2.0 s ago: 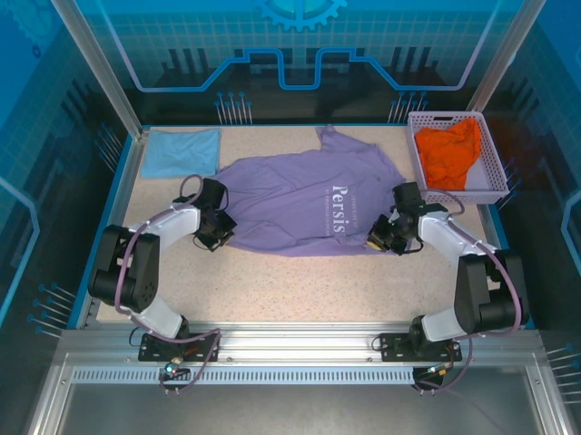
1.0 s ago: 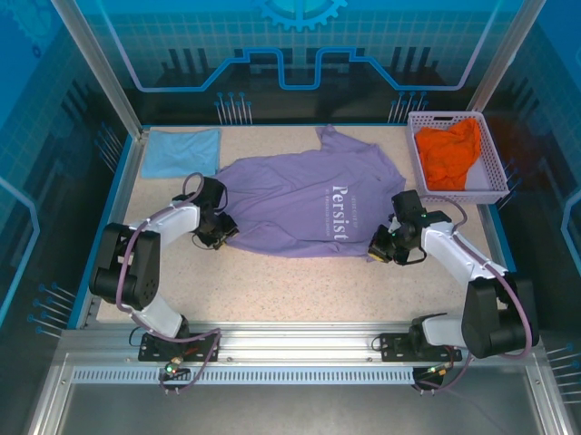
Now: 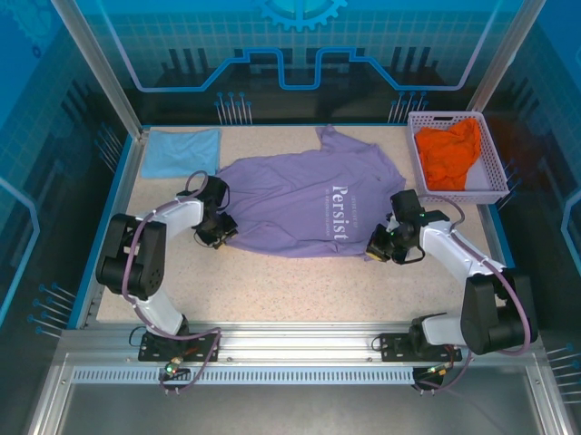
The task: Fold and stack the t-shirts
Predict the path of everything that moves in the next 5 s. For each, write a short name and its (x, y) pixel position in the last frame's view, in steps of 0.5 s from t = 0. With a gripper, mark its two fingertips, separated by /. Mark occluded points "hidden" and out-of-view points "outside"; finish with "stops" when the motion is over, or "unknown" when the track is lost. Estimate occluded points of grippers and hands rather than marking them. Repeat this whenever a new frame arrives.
purple t-shirt with white lettering: (311, 199) (311, 199) (311, 199) (311, 199) (311, 199) (311, 202) (310, 213) (309, 219) (310, 209) (311, 204) (311, 204)
robot's left gripper: (224, 243)/(231, 238) (226, 241)/(230, 237) (226, 240)/(229, 238) (224, 241)/(229, 238) (226, 238)/(226, 238) (217, 242)/(217, 242) (214, 283)/(214, 282) (207, 295)/(207, 295) (203, 248)/(204, 247) (197, 236)/(202, 228) (222, 224)/(231, 214)
robot's right gripper: (369, 253)/(369, 253) (368, 253)/(369, 253) (368, 252)/(368, 252) (368, 252)/(368, 253) (368, 253)/(368, 253) (374, 265)/(374, 265) (377, 297)/(377, 297) (382, 298)/(382, 298) (378, 251)/(378, 251) (374, 231)/(384, 238) (385, 216)/(402, 231)

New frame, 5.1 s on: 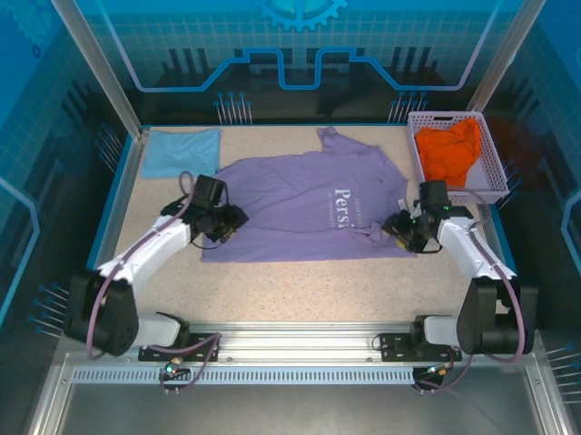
purple t-shirt with white lettering: (311, 204) (311, 205) (309, 211) stops
robot's left gripper: (234, 230)/(243, 222) (230, 248)/(240, 240) (214, 263)/(224, 254) (204, 261)/(219, 250) (319, 241)/(333, 239) (346, 252)/(355, 247) (340, 254)/(348, 250) (337, 256)/(345, 251) (352, 262)/(361, 257) (360, 261)/(368, 257) (361, 264)/(368, 260)
robot's right gripper: (385, 231)/(396, 241) (384, 247)/(391, 254) (384, 256)/(392, 265) (388, 254)/(404, 271) (377, 245)/(391, 254) (365, 242)/(382, 248) (365, 248)/(379, 251) (373, 247)/(374, 247) (384, 247)/(385, 248) stops

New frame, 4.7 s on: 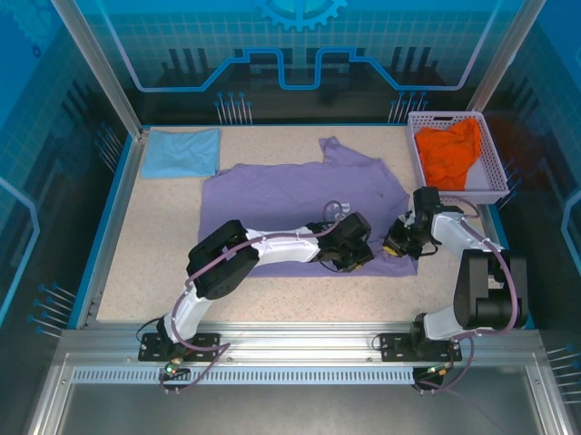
robot's left gripper: (361, 264)/(368, 260) (360, 263)/(368, 259) (360, 262)/(368, 258) (363, 259)/(365, 259) (364, 259)/(364, 258) (361, 259)/(362, 259) (359, 251)/(359, 251) (346, 230)/(347, 230) (340, 217)/(344, 214) (332, 216)/(338, 213) (375, 246)/(379, 247)
robot's right gripper: (385, 248)/(386, 249) (385, 248)/(386, 249) (385, 249)/(386, 249) (385, 250)/(386, 251) (385, 249)/(386, 250) (386, 249)/(387, 250) (387, 247)/(387, 248) (391, 226)/(393, 228) (389, 215)/(392, 219) (394, 199)/(404, 212) (391, 254)/(394, 258)

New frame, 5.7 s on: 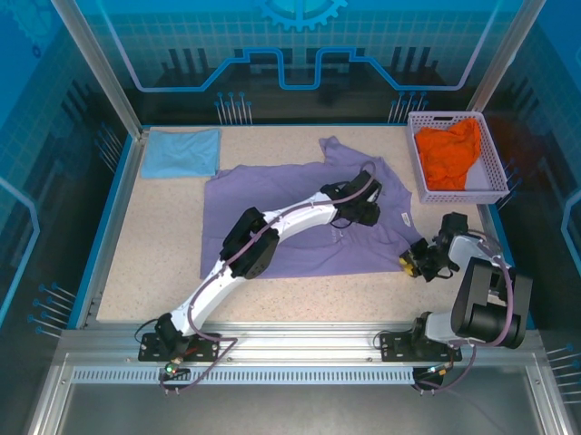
robot's left gripper: (366, 215)/(372, 217) (346, 203)/(358, 206) (327, 205)/(342, 199) (341, 215)/(354, 210) (344, 217)/(353, 216) (348, 217)/(354, 217) (343, 220)/(354, 221) (349, 222)/(353, 222) (344, 225)/(345, 225) (322, 214)/(336, 213) (343, 213)/(352, 210)
robot's right gripper: (401, 262)/(404, 267) (407, 255)/(411, 262) (388, 224)/(398, 232) (382, 223)/(395, 233) (385, 224)/(399, 235) (386, 225)/(400, 237) (389, 230)/(402, 242) (389, 230)/(402, 242) (395, 233)/(407, 245) (400, 236)/(411, 248) (387, 213)/(389, 215)

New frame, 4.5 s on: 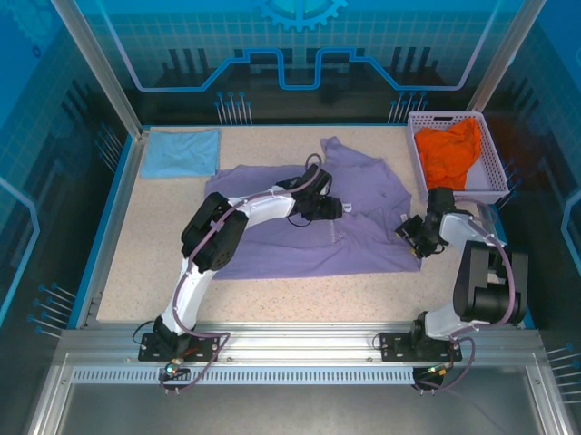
purple t-shirt with white lettering: (311, 216) (311, 216) (311, 215) (310, 215) (308, 214) (306, 213) (303, 213) (301, 217) (293, 232) stops
robot's left gripper: (323, 214)/(336, 214) (342, 212)/(351, 210) (339, 222)/(348, 218) (343, 214)/(350, 212) (357, 215)/(359, 214) (334, 207)/(354, 201) (295, 202)/(315, 194) (247, 253)/(265, 241) (226, 273)/(245, 258) (214, 228)/(238, 209) (204, 183)/(218, 165)
robot's right gripper: (400, 236)/(411, 248) (387, 213)/(390, 215) (378, 213)/(384, 216) (381, 200)/(388, 204) (376, 216)/(378, 218) (382, 211)/(388, 214) (381, 222)/(391, 229) (389, 243)/(396, 251) (398, 283)/(406, 295) (375, 225)/(396, 238) (311, 143)/(329, 145)

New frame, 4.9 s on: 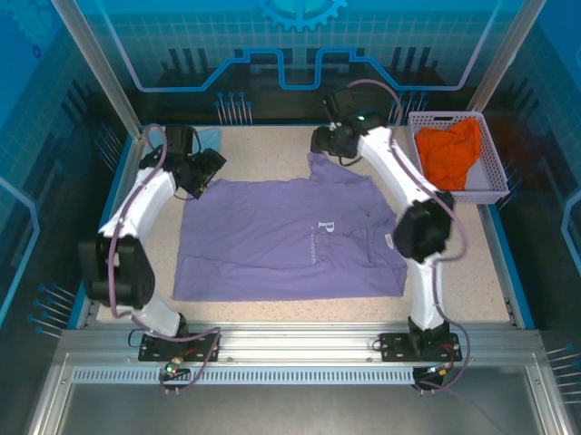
robot's left gripper: (205, 186)/(221, 166) (188, 191)/(200, 176) (191, 195)/(202, 182) (191, 192)/(202, 180) (187, 184)/(198, 173) (190, 183)/(196, 177) (192, 183)/(201, 177) (193, 182)/(199, 177) (197, 180)/(197, 179) (200, 174)/(201, 174) (198, 180)/(204, 176)
robot's right gripper: (318, 148)/(339, 151) (310, 166)/(327, 167) (305, 177)/(319, 178) (308, 178)/(318, 178) (312, 178)/(318, 178) (313, 177)/(319, 177) (314, 178)/(319, 178) (315, 178)/(322, 178) (318, 177)/(323, 178) (323, 173)/(324, 173) (327, 165)/(327, 165)

